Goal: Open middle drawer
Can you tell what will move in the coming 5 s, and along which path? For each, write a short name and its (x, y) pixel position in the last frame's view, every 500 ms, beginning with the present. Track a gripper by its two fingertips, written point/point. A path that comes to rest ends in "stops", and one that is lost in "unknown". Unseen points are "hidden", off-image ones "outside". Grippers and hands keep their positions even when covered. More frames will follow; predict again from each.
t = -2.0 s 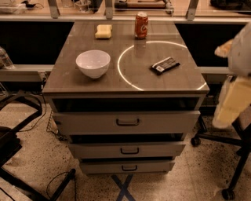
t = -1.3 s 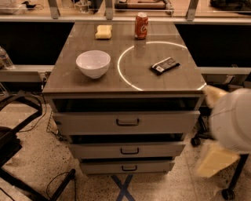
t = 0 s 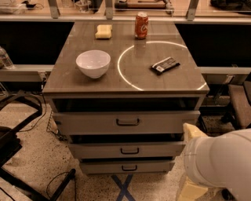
robot gripper: (185, 125)/(181, 199) (156, 140)/(160, 199) (139, 151)/(147, 199) (132, 153)/(141, 199) (133, 151)/(139, 198) (134, 150)/(137, 196) (133, 151)/(136, 196) (131, 150)/(133, 195) (128, 149)/(129, 192) (128, 154)/(128, 173) (128, 155)/(128, 178)

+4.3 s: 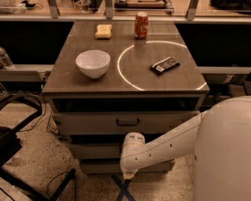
gray drawer with black handle: (127, 147) (127, 148) (127, 150) (127, 149) (127, 148) (127, 149) (127, 152) (127, 156) (127, 157) (127, 159) (127, 159)
robot gripper: (128, 154)/(128, 179) (128, 155)/(128, 172) (128, 155)/(128, 188) (128, 151)/(127, 193) (128, 153)/(127, 186) (128, 157)/(128, 177) (128, 161)/(128, 165) (129, 164)/(129, 167) (130, 168)/(130, 171) (132, 174)/(132, 178) (134, 180)/(134, 184)

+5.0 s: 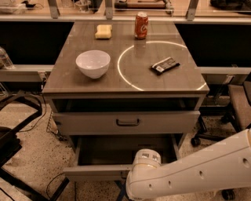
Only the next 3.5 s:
gray drawer with black handle: (127, 159) (127, 159) (127, 159) (127, 159) (127, 159) (127, 160) (127, 165) (128, 171)
robot gripper: (134, 180)/(134, 184) (146, 167)/(146, 171) (154, 154)/(154, 158) (156, 148)/(156, 152) (155, 149)/(155, 153) (155, 156)/(155, 160) (155, 166)/(156, 170) (156, 177)/(157, 180)

